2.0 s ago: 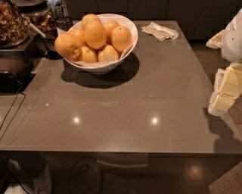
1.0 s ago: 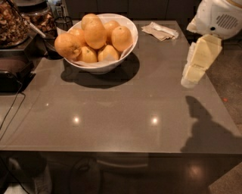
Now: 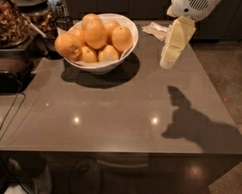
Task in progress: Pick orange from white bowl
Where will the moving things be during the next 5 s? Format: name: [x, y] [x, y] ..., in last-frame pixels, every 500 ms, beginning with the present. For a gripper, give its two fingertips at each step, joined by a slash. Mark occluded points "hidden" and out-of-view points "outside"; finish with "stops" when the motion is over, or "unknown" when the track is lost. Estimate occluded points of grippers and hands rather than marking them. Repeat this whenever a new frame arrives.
robot gripper with yellow fingers: [166, 66]/[164, 56] [143, 54]/[141, 45] [121, 42]/[120, 34] [114, 39]/[113, 31] [105, 36]/[104, 27] [100, 35]/[100, 26] [101, 33]/[101, 24] [99, 37]/[99, 26] [97, 40]/[98, 28] [95, 43]/[96, 30] [94, 46]/[95, 31]

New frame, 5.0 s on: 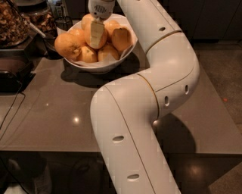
orange: [95, 35] [95, 35] [95, 35] [95, 33] [94, 29] [94, 24] [95, 22] [98, 24] [97, 27] [98, 29] [100, 33]
robot gripper with yellow fingers: [94, 46]/[95, 31] [95, 49]/[97, 34] [95, 48]/[97, 35] [95, 47]/[97, 34] [94, 43]/[96, 30] [94, 39]/[96, 25] [95, 37]/[97, 23] [96, 40]/[98, 26] [95, 44]/[98, 29] [96, 45]/[98, 30] [97, 49]/[99, 34]

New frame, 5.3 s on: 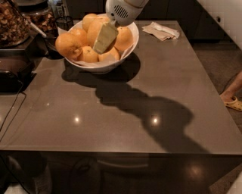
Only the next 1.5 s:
orange: [102, 35] [103, 38] [105, 45] [106, 52]
robot gripper with yellow fingers: [98, 52]/[100, 37] [98, 55]/[101, 39] [98, 64]/[101, 46] [97, 72]/[101, 53]

